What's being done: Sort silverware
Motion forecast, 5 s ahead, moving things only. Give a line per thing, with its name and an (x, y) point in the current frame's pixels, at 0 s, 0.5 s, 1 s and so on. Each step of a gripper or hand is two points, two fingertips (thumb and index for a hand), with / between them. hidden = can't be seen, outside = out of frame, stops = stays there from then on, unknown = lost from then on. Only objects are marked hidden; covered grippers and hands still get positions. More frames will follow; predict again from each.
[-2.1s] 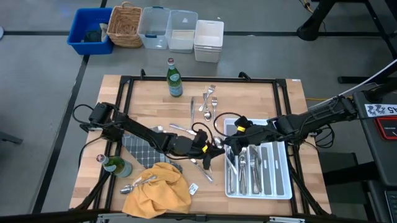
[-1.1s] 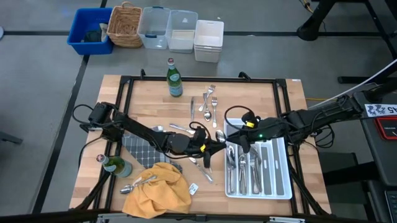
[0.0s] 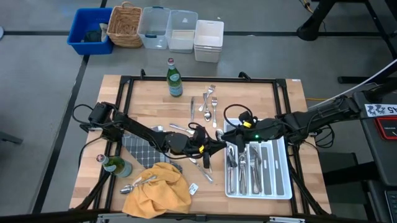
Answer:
silver table knife: (226, 149) (227, 149) (227, 149) (241, 152) (236, 164) (232, 168) stops
robot's left gripper: (227, 144)/(227, 144) (226, 145)/(226, 145) (226, 144)/(227, 145) (220, 142)/(221, 147) (216, 143)/(217, 147) (216, 146)/(217, 150) (212, 151)/(213, 155) (210, 156)/(211, 160) (199, 139)/(202, 142) (186, 127)/(189, 129) (174, 111)/(178, 114)
robot's right gripper: (220, 138)/(222, 135) (217, 140)/(218, 138) (217, 139)/(218, 139) (234, 143)/(235, 143) (240, 152)/(240, 152) (240, 155)/(241, 155) (239, 156)/(242, 156) (238, 153)/(241, 153) (235, 139)/(238, 138) (224, 114)/(227, 114) (217, 108)/(220, 107)

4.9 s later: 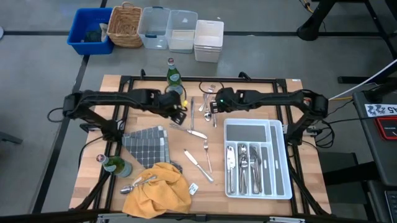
silver fork: (215, 111) (215, 111) (215, 111) (215, 111) (215, 111) (215, 111) (215, 111) (212, 114) (211, 125) (218, 152) (232, 164)
robot's left gripper: (176, 114)/(180, 116) (159, 103)/(162, 105) (157, 101)/(160, 104) (157, 101)/(160, 104) (157, 101)/(160, 104) (157, 101)/(160, 104) (155, 104)/(158, 107) (153, 109)/(156, 112) (162, 105)/(165, 108) (164, 108)/(166, 111) (166, 113)/(168, 116)
robot's right gripper: (219, 107)/(222, 106) (211, 110)/(214, 109) (213, 108)/(216, 108) (214, 108)/(217, 108) (214, 108)/(217, 108) (216, 109)/(216, 109) (215, 107)/(215, 107) (210, 112)/(210, 112) (207, 121)/(208, 121) (212, 148)/(213, 148) (230, 163)/(231, 163)

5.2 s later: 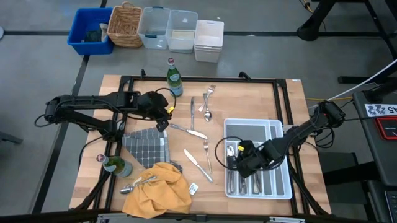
silver fork: (238, 167) (245, 168) (251, 169) (252, 170) (254, 169) stops
silver table knife: (189, 131) (189, 131) (189, 131) (189, 131) (189, 131) (189, 131) (189, 131) (189, 131) (189, 131) (190, 130) (200, 132)
robot's left gripper: (168, 114)/(170, 118) (170, 115)/(171, 119) (170, 115)/(171, 119) (170, 119)/(172, 122) (182, 119)/(183, 124) (189, 126)/(188, 130) (187, 127)/(186, 131) (190, 129)/(189, 133) (188, 131)/(188, 132) (189, 128)/(189, 130) (197, 134)/(197, 135)
robot's right gripper: (237, 164)/(237, 164) (257, 165)/(257, 165) (257, 163)/(258, 163) (255, 163)/(260, 163) (257, 159)/(262, 158) (251, 153)/(256, 152) (251, 153)/(255, 152) (251, 153)/(255, 152) (251, 153)/(255, 152) (250, 151)/(254, 150) (254, 142)/(259, 141)

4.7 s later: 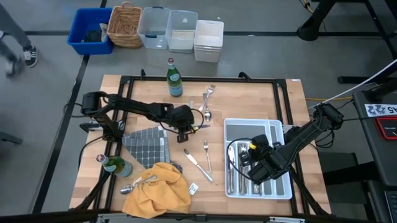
silver table knife: (190, 129) (207, 134) (218, 149) (229, 164) (229, 169) stops
passer-by's hand: outside outside outside outside outside (42, 79)/(42, 85) (89, 61)/(87, 67) outside outside outside outside
robot's left gripper: (190, 128)/(191, 130) (206, 138)/(207, 139) (216, 149)/(216, 149) (233, 159)/(234, 159) (229, 168)/(230, 167) (229, 165)/(231, 164) (231, 159)/(234, 157) (236, 144)/(238, 143) (224, 127)/(228, 126) (191, 117)/(195, 117) (189, 116)/(193, 116)
robot's right gripper: (251, 150)/(255, 149) (255, 135)/(260, 133) (252, 122)/(256, 118) (248, 122)/(251, 118) (247, 121)/(251, 118) (247, 122)/(250, 118) (247, 122)/(250, 118) (247, 124)/(251, 120) (251, 121)/(254, 117) (251, 119)/(255, 115) (252, 112)/(256, 109)

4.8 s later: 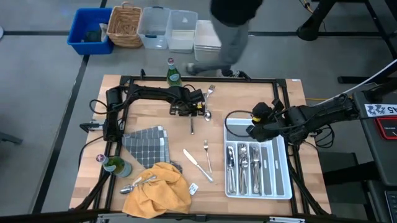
silver table knife: (192, 115) (192, 115) (192, 115) (189, 115) (186, 114) (185, 114) (188, 116) (195, 125) (204, 138) (213, 149) (220, 157)
robot's left gripper: (189, 116)/(193, 116) (190, 117)/(194, 117) (190, 117)/(194, 117) (184, 115)/(186, 116) (181, 114)/(183, 115) (183, 115)/(184, 116) (188, 118)/(189, 119) (191, 121)/(192, 122) (195, 126)/(197, 126) (220, 151)/(221, 151) (229, 163)/(230, 163)

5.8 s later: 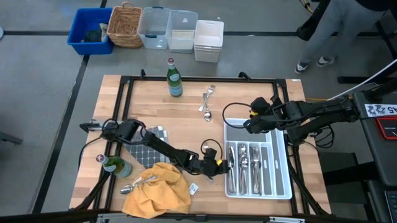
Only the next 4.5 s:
robot's left gripper: (229, 169)/(230, 169) (228, 169)/(231, 168) (230, 164)/(232, 164) (189, 141)/(192, 144) (149, 126)/(151, 129) (136, 126)/(138, 128) (139, 129)/(141, 131) stops
robot's right gripper: (250, 111)/(254, 108) (250, 111)/(254, 108) (245, 120)/(248, 117) (227, 130)/(230, 128) (201, 147)/(204, 146) (206, 153)/(209, 152) (208, 152)/(211, 151) (207, 155)/(210, 154) stops

